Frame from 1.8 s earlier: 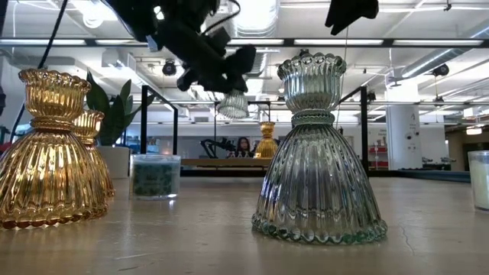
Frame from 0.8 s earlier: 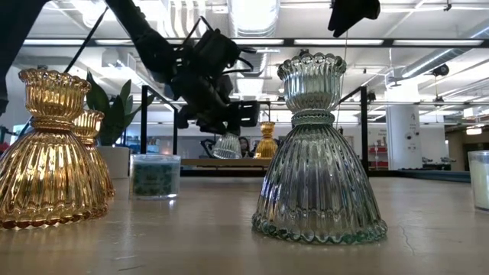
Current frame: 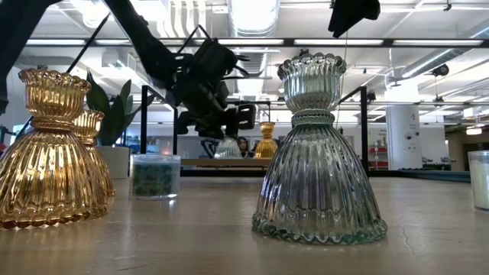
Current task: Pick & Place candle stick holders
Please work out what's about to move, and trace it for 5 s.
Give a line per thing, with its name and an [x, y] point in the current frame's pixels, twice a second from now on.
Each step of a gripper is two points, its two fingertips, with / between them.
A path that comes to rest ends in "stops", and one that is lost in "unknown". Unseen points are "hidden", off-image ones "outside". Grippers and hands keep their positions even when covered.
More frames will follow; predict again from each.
robot's left gripper: [224, 137]/[234, 136] [226, 139]/[236, 138] [226, 138]/[237, 137] [224, 140]/[239, 138] [225, 136]/[242, 134] [224, 131]/[240, 130] [227, 119]/[244, 119] [227, 80]/[242, 78] [212, 15]/[213, 7] outside outside
robot's right gripper: [330, 32]/[334, 37] [330, 32]/[334, 37] [330, 32]/[334, 37] [330, 32]/[334, 37] [330, 32]/[334, 37] [333, 39]/[336, 44] [333, 41]/[337, 46] [333, 41]/[337, 46] [325, 36]/[328, 42] [309, 24]/[312, 30] [302, 29]/[304, 34]

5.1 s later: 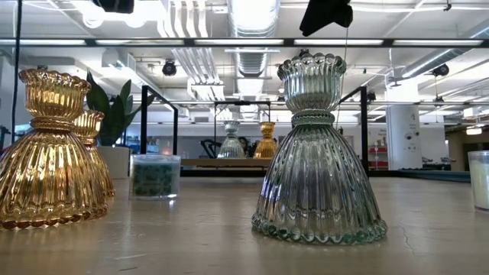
gold ribbed candlestick holder: [84, 157] [84, 157] [84, 157] [78, 156] [70, 153] [78, 90] [146, 34] [204, 57] [202, 92] [195, 117] [188, 130]
robot's left gripper: [109, 13]/outside [102, 69]/[97, 55] [99, 99]/[93, 84] [90, 127]/[84, 116] [82, 134]/[79, 129] [73, 91]/[72, 88] outside [197, 46]/[197, 44] [196, 82]/[196, 81] [193, 105]/[193, 104] [186, 117]/[186, 116]
robot's right gripper: [301, 30]/[303, 35] [310, 34]/[311, 38] [320, 28]/[321, 31] [326, 25]/[327, 29] [327, 25]/[328, 29] stops

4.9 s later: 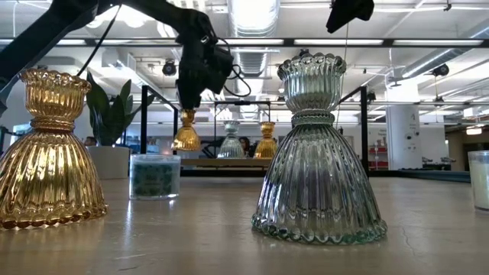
gold ribbed candlestick holder: [186, 130] [195, 129] [203, 131] [205, 133] [199, 136] [197, 138] stops
robot's left gripper: [185, 117]/[185, 116] [193, 117]/[193, 116] [201, 117]/[202, 116] [197, 119]/[197, 118] [195, 122]/[195, 121] [194, 127]/[194, 126] [196, 129]/[196, 128] stops

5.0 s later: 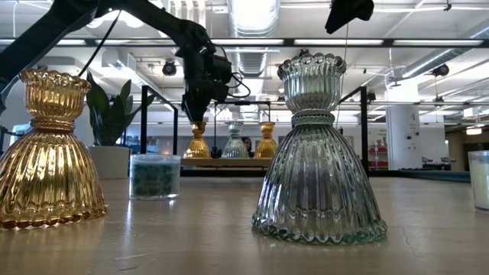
robot's left gripper: [197, 131]/[197, 129] [198, 125]/[199, 124] [191, 106]/[192, 104] [213, 11]/[212, 6] outside outside [114, 11]/[114, 11] [103, 29]/[103, 29] [94, 19]/[94, 18] [93, 11]/[92, 10] [96, 17]/[95, 16]
robot's right gripper: [327, 30]/[328, 32] [327, 29]/[328, 33] [327, 30]/[328, 32] [327, 29]/[329, 32] [345, 18]/[345, 21] outside outside outside outside outside [486, 126]/outside

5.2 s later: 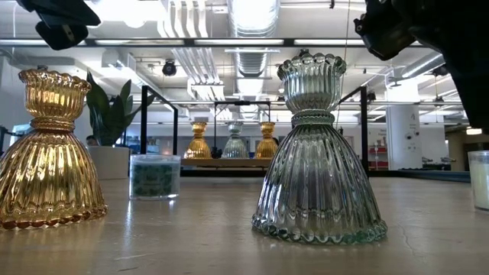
white candle in glass cup: [485, 180] [485, 180] [485, 180] [484, 181] [482, 182] [476, 175] [469, 166] [462, 157] [389, 123] hidden [287, 93]
robot's right gripper: [485, 126]/outside [478, 132]/outside [481, 154]/outside [477, 169]/outside outside outside outside outside [396, 121]/[398, 135] [310, 112]/[317, 121] [279, 94]/[288, 103]

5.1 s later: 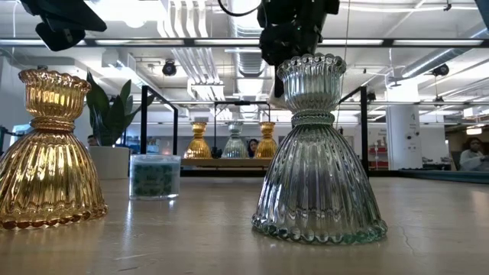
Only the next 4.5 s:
white candle in glass cup: [287, 93] [283, 118] [284, 128] [287, 137] [289, 145] stops
robot's right gripper: [277, 96]/[287, 105] [272, 123]/[286, 129] [272, 132]/[290, 137] [274, 138]/[293, 142] [277, 148]/[295, 151] [274, 148]/[297, 152] [274, 145]/[299, 149] [274, 98]/[297, 107] outside/[292, 18] outside

